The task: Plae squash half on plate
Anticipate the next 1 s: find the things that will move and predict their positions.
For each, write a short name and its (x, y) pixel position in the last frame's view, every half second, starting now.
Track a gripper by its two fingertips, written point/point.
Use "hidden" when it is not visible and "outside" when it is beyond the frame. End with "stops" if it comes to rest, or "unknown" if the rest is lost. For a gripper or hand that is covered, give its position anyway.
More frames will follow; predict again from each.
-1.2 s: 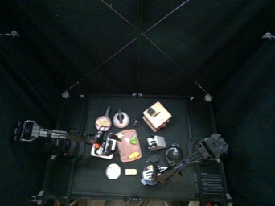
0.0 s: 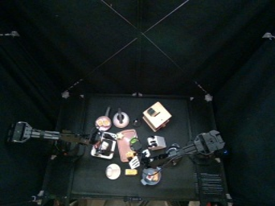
white slotted spatula: (140, 160) (137, 155) (135, 154)
right gripper: (140, 161)/(139, 159) (138, 157)/(137, 154) (137, 155)/(135, 153)

